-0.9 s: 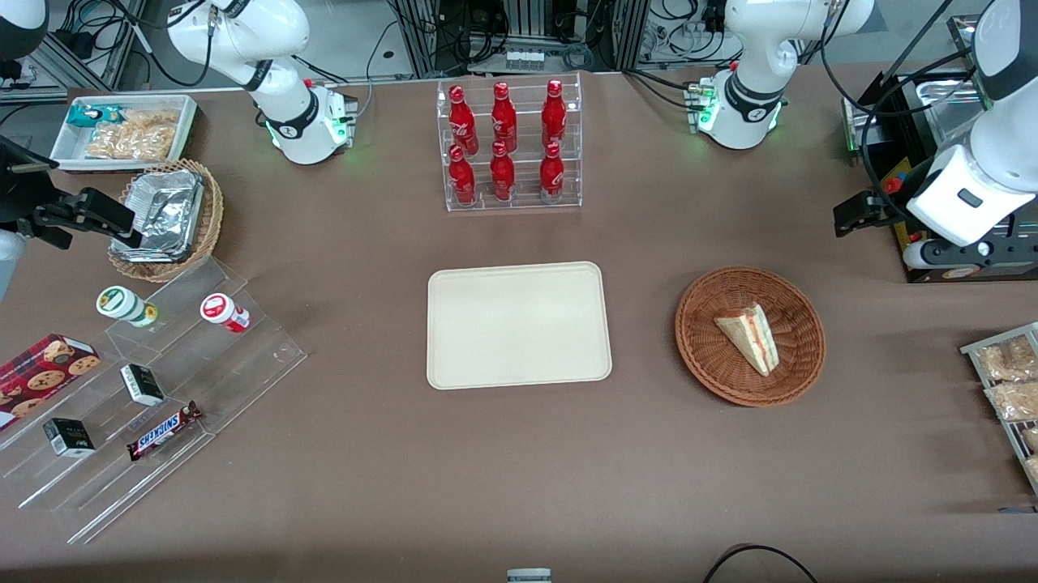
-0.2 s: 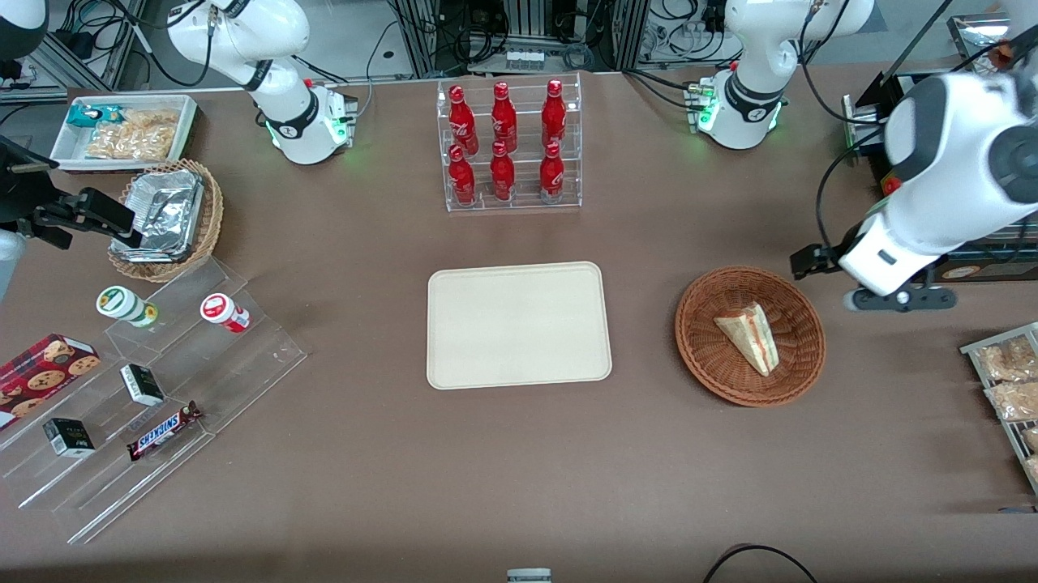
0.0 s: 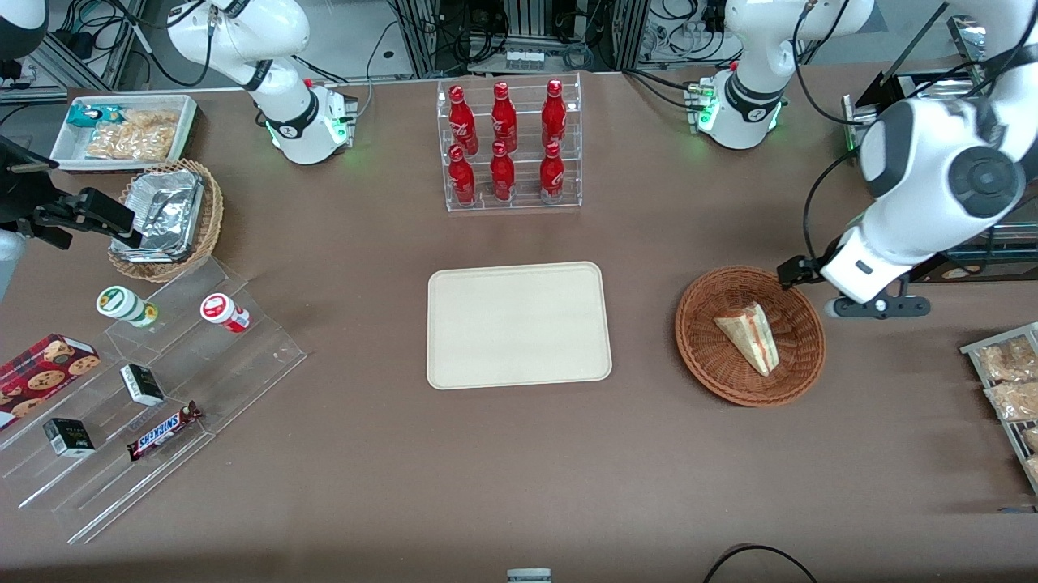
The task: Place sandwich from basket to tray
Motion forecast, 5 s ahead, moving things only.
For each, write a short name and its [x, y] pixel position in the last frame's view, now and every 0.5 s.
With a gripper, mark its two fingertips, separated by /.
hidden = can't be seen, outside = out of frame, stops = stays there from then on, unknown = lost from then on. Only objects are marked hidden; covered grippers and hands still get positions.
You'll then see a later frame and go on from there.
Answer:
triangular sandwich: [749, 337] [749, 337] [749, 337] [743, 335] [726, 330] [708, 324] [649, 321] [568, 319] [530, 317] [522, 321] [519, 322]
gripper: [786, 285]/[839, 284] [760, 306]/[806, 296] [745, 325]/[782, 302] [736, 336]/[768, 311] [741, 328]/[756, 316] [725, 311]/[732, 308] [643, 301]/[650, 299] [568, 302]/[575, 300] [526, 300]/[533, 298] [518, 305]/[525, 303] [501, 312]/[532, 304]

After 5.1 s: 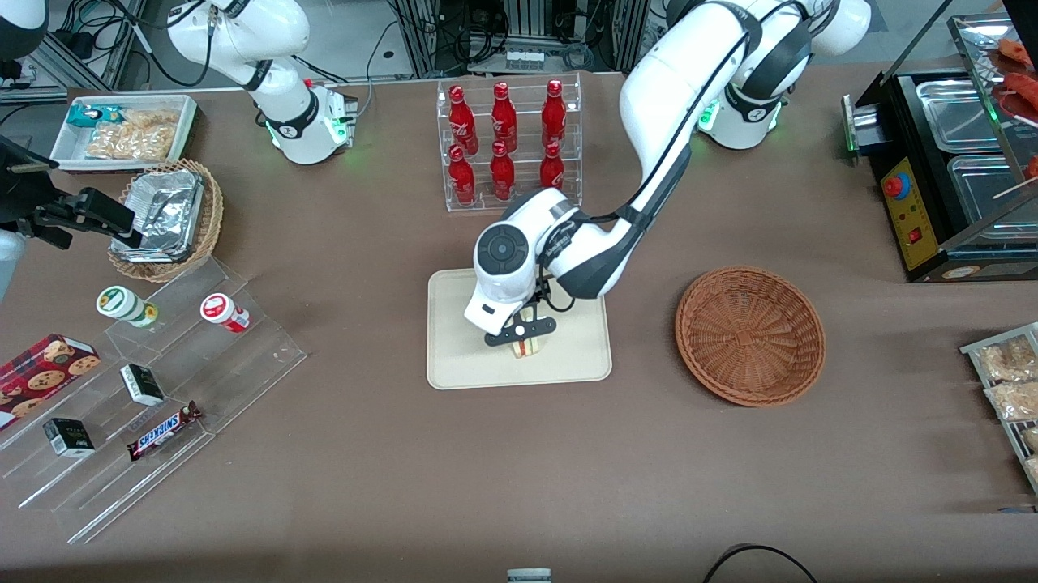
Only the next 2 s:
gripper: [496, 312]/[532, 303] [508, 295]/[555, 283] [571, 300]/[619, 284] [657, 298]/[710, 286] [742, 266]/[799, 261]

